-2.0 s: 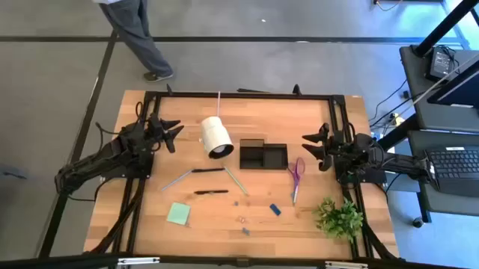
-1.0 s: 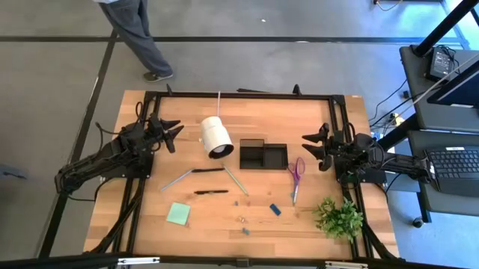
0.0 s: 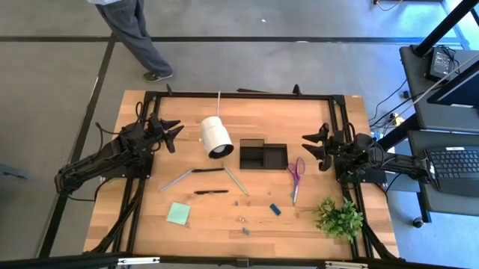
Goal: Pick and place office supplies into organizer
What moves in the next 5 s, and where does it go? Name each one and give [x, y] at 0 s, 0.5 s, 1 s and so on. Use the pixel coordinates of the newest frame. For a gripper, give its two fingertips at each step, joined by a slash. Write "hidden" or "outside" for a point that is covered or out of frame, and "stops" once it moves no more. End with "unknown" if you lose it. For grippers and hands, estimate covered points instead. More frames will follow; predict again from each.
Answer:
robot's right gripper: [302, 144]/[302, 137] [302, 144]/[302, 137] [302, 140]/[302, 134] [303, 139]/[303, 134] [303, 139]/[302, 134] [308, 136]/[305, 130] [308, 131]/[307, 124] [294, 139]/[301, 137] [293, 166]/[304, 162] [294, 170]/[305, 165] [291, 170]/[302, 166]

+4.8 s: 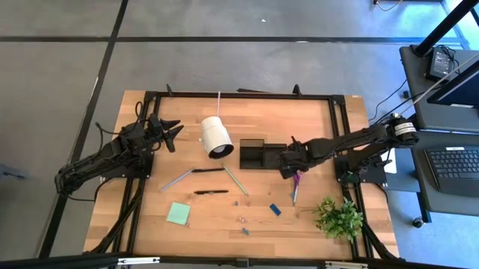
purple scissors: [296, 176] [296, 176] [296, 176] [296, 176] [296, 176] [297, 176] [298, 176] [298, 175] [300, 174] [298, 165] [289, 148]
robot's right gripper: [291, 170]/[301, 166] [290, 170]/[301, 167] [288, 171]/[299, 168] [289, 171]/[299, 167] [288, 171]/[299, 168] [291, 172]/[300, 169] [293, 171]/[299, 169] [294, 171]/[299, 169] [296, 170]/[301, 168] [297, 167]/[302, 165] [287, 143]/[292, 141]

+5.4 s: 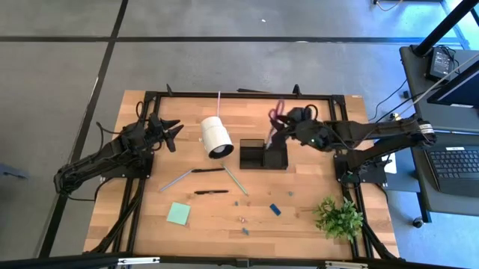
purple scissors: [275, 120] [260, 124] [250, 129] [249, 135] [248, 137] [246, 139] [244, 138] stops
robot's right gripper: [269, 119]/[274, 115] [249, 125]/[254, 120] [245, 133]/[249, 128] [245, 139]/[249, 134] [245, 141]/[248, 136] [244, 144]/[248, 137] [243, 144]/[247, 136] [247, 149]/[251, 141] [260, 180]/[265, 174] [270, 200]/[275, 195] [273, 208]/[278, 203]

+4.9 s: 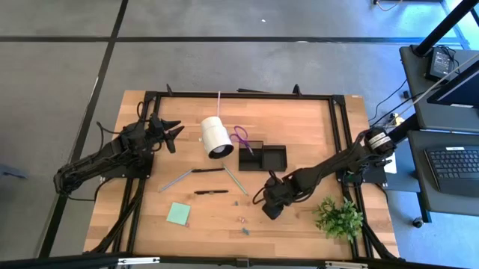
robot's right gripper: [273, 208]/[278, 203] [269, 211]/[277, 203] [272, 213]/[278, 205] [271, 212]/[277, 204] [271, 210]/[278, 202] [273, 208]/[277, 203] [274, 207]/[276, 204] [271, 191]/[273, 188] [252, 171]/[253, 167] [249, 163]/[250, 160] [249, 162]/[250, 159]

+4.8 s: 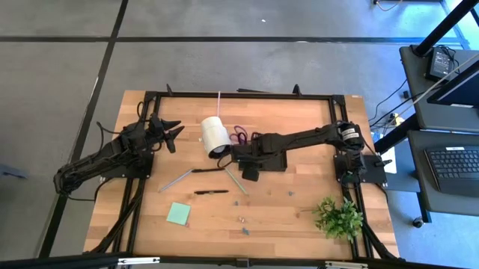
robot's left gripper: [182, 123]/[184, 127] [182, 123]/[184, 127] [182, 123]/[184, 127] [182, 123]/[184, 127] [184, 124]/[186, 129] [184, 128]/[185, 136] [189, 140]/[188, 149] [199, 161]/[197, 169] [200, 184]/[200, 192] [199, 190]/[199, 198] [198, 190]/[198, 198]
robot's right gripper: [248, 160]/[249, 157] [252, 164]/[253, 161] [253, 165]/[254, 161] [252, 166]/[254, 160] [249, 165]/[251, 158] [255, 155]/[257, 148] [267, 144]/[270, 138] [278, 140]/[282, 134] [286, 140]/[289, 134] stops

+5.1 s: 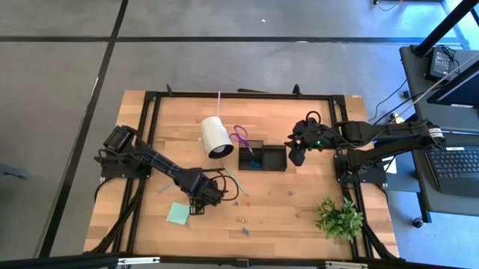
black pen: [211, 192] [211, 192] [212, 191] [215, 189] [234, 183] [245, 167] [257, 159] [260, 156] [261, 150] [259, 148] [257, 147]
robot's left gripper: [198, 190]/[198, 198] [199, 191]/[199, 196] [199, 192]/[199, 195] [202, 191]/[202, 194] [225, 177]/[224, 179] [236, 149]/[234, 150] [249, 139]/[247, 140] [250, 138]/[249, 139] [253, 131]/[251, 133] stops
robot's right gripper: [284, 143]/[288, 138] [284, 143]/[288, 137] [284, 146]/[287, 140] [284, 149]/[287, 143] [281, 162]/[282, 157] [274, 160]/[275, 157] [264, 154]/[265, 151] [258, 149]/[259, 146] stops

